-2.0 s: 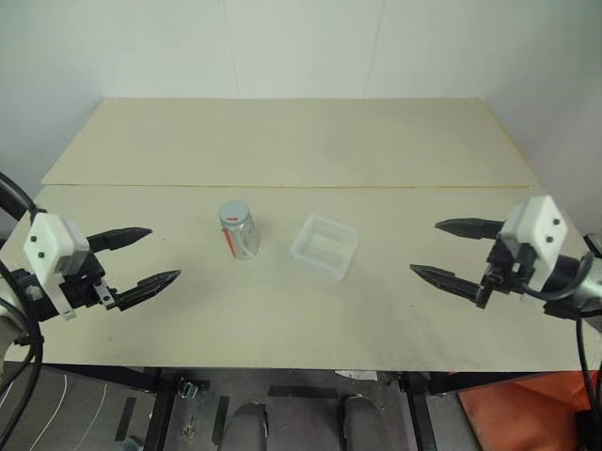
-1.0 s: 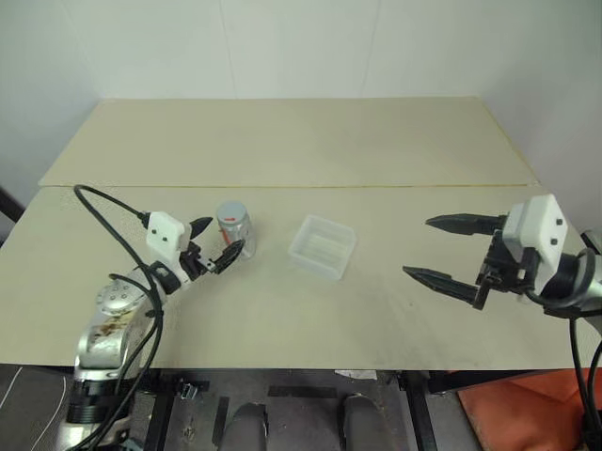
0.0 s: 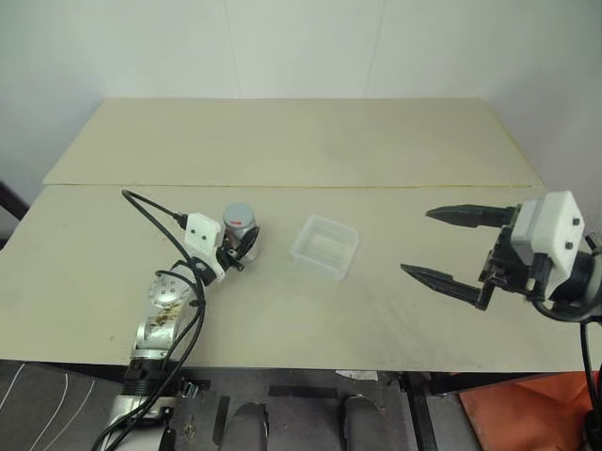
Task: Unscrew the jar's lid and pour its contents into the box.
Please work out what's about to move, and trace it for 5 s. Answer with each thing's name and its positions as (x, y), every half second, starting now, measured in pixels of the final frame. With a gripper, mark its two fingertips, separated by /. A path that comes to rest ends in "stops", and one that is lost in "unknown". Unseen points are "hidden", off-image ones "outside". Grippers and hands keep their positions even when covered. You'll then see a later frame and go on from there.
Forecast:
silver jar with red stripe: (243, 236) (266, 210) (301, 216) (300, 223) (299, 230) (293, 230) (293, 226) (294, 222) (291, 216) stops
grey lid with red mark: (239, 216) (262, 183) (300, 187) (299, 194) (297, 201) (291, 202) (292, 198) (293, 194) (290, 188) stops
left gripper: (239, 216)/(260, 226) (277, 193)/(289, 213) (311, 195)/(321, 222) (310, 201)/(319, 230) (308, 208)/(318, 239) (301, 208)/(311, 241) (303, 204)/(312, 235) (305, 200)/(314, 230) (302, 195)/(311, 224) stops
right gripper: (425, 213)/(400, 265) (355, 165)/(330, 216) (304, 156)/(278, 202) (294, 165)/(280, 213) (284, 174)/(282, 225) (291, 177)/(289, 228) (289, 170)/(279, 219) (288, 164)/(268, 210) (292, 161)/(270, 206) (283, 159)/(261, 204) (274, 157)/(252, 202)

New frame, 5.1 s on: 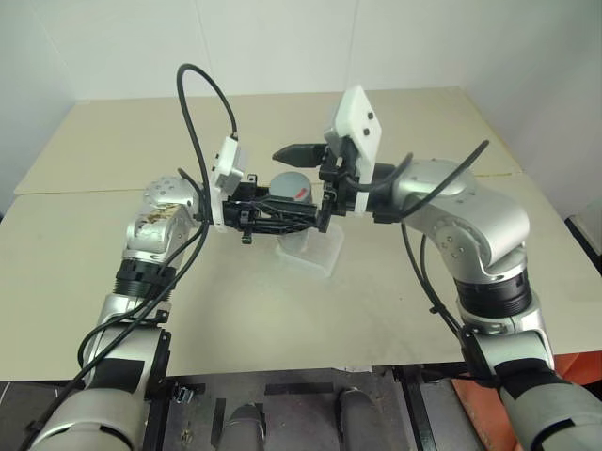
silver jar with red stripe: (292, 217) (286, 216) (283, 214) (290, 213) (291, 214) (290, 214) (289, 215) (289, 215) (289, 215) (288, 215) (280, 210)
grey lid with red mark: (290, 189) (285, 188) (280, 187) (288, 185) (290, 186) (289, 185) (288, 187) (288, 187) (288, 187) (287, 187) (352, 156)
left gripper: (303, 196)/(312, 225) (297, 196)/(307, 224) (294, 195)/(304, 223) (302, 194)/(312, 221) (303, 194)/(313, 223) (301, 194)/(310, 222) (301, 195)/(310, 224) (301, 195)/(309, 224) (301, 195)/(309, 224) (300, 195)/(309, 224) (291, 192)/(301, 219)
right gripper: (272, 157)/(250, 202) (310, 150)/(286, 189) (339, 145)/(315, 183) (303, 149)/(280, 194) (283, 158)/(258, 198) (301, 165)/(278, 206) (326, 177)/(304, 220) (301, 161)/(277, 207) (288, 164)/(264, 206) (283, 168)/(266, 200) (345, 142)/(328, 164)

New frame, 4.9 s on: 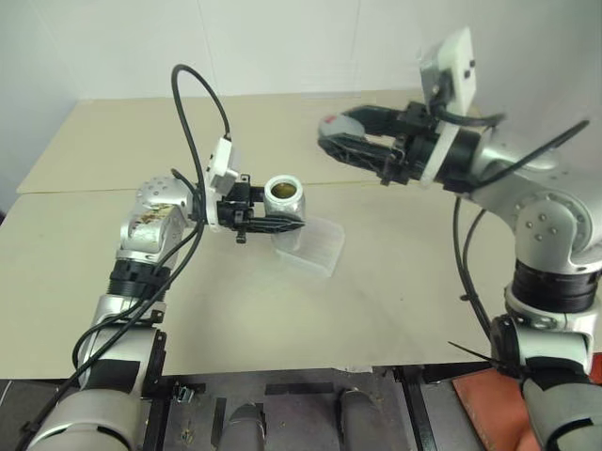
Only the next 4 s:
silver jar with red stripe: (285, 214) (262, 194) (281, 162) (323, 173) (308, 164) (266, 173) (254, 206) (253, 209) (253, 211)
grey lid with red mark: (341, 131) (394, 259) (398, 268) (405, 270) (407, 271) (401, 269) (395, 266) (396, 267) (399, 269)
small brown pellet: hidden hidden hidden hidden (316, 243) (310, 246) stops
left gripper: (296, 196)/(306, 224) (269, 176)/(283, 198) (294, 154)/(285, 156) (336, 179)/(342, 177) (317, 163)/(321, 169) (267, 157)/(274, 172) (237, 194)/(259, 210) (208, 206)/(225, 236) (164, 200)/(182, 244)
right gripper: (334, 116)/(317, 141) (391, 244)/(373, 257) (388, 217)/(362, 241) (380, 212)/(355, 238) (380, 213)/(354, 242) (391, 209)/(365, 242) (404, 206)/(378, 242) (409, 211)/(383, 247) (415, 224)/(390, 261)

